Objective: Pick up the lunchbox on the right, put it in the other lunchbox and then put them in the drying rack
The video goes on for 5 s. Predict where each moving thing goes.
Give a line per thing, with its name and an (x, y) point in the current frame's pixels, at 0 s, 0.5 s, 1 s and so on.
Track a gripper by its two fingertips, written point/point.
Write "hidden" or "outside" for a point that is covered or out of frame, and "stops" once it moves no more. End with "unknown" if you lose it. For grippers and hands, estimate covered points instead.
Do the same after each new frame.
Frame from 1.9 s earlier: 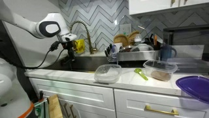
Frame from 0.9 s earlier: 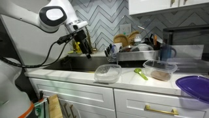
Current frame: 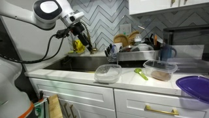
clear plastic lunchbox: (160, 70) (160, 70) (160, 70) (160, 70) (160, 70) (160, 70) (160, 70) (160, 70) (160, 70) (161, 68) (158, 58)
gripper: (91, 51)/(91, 48) (107, 31)/(105, 36) (124, 35)/(119, 39) (130, 42)/(125, 41) (141, 53)/(135, 46) (150, 61)/(145, 51) (152, 68)/(151, 58) (153, 73)/(154, 62) (153, 77)/(154, 69) (156, 73)/(157, 72) (155, 63)/(155, 62)

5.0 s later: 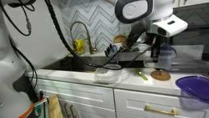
clear plastic lunchbox: (158, 58) (127, 56) (107, 60) (107, 66) (109, 70) (109, 71) (109, 71) (109, 71) (110, 70) (111, 70) (113, 57)
frosted clear plastic lunchbox: (108, 74) (108, 74) (108, 74) (107, 74) (108, 73) (109, 73) (109, 73) (109, 73) (110, 72) (111, 72) (113, 59)
gripper: (155, 63)/(155, 62) (126, 59)/(126, 58) (106, 61)/(106, 61) (105, 68)/(105, 67) (108, 72)/(109, 70) (108, 73)/(110, 66) (109, 76)/(111, 66) (110, 80)/(112, 70) (112, 82)/(113, 75) (114, 79)/(114, 77) (119, 72)/(119, 72)

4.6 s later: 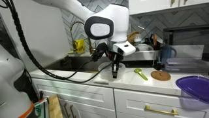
clear plastic lunchbox: (112, 70) (113, 54) (115, 38) (121, 25) (126, 30) (129, 32) (130, 32) (130, 31) (126, 29) (123, 28) (122, 28)
frosted clear plastic lunchbox: (111, 71) (113, 56) (115, 40) (121, 27) (126, 32) (130, 34) (131, 34) (130, 33) (127, 30) (124, 29) (123, 29)
gripper: (115, 78)/(115, 77) (119, 70)/(119, 69) (122, 43)/(121, 42) (127, 29)/(127, 29) (132, 35)/(132, 34) (135, 38)/(135, 37) (135, 38)/(135, 37) (136, 35)/(135, 35) (132, 31)/(132, 31) (127, 33)/(127, 33) (127, 32)/(127, 32)

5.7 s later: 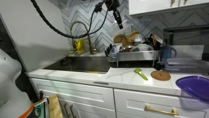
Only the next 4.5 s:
clear plastic lunchbox: (119, 26) (118, 25) (123, 23) (129, 26) (129, 31) (129, 34) stops
frosted clear plastic lunchbox: (120, 28) (119, 27) (124, 25) (130, 28) (130, 33) (130, 36) stops
gripper: (122, 29)/(122, 28) (122, 29)/(121, 29) (125, 26)/(125, 25) (135, 30)/(135, 30) (135, 32)/(135, 31) (136, 34)/(134, 30) (136, 35)/(134, 30) (136, 29)/(133, 24) (132, 25)/(129, 21) (129, 16)/(122, 17)

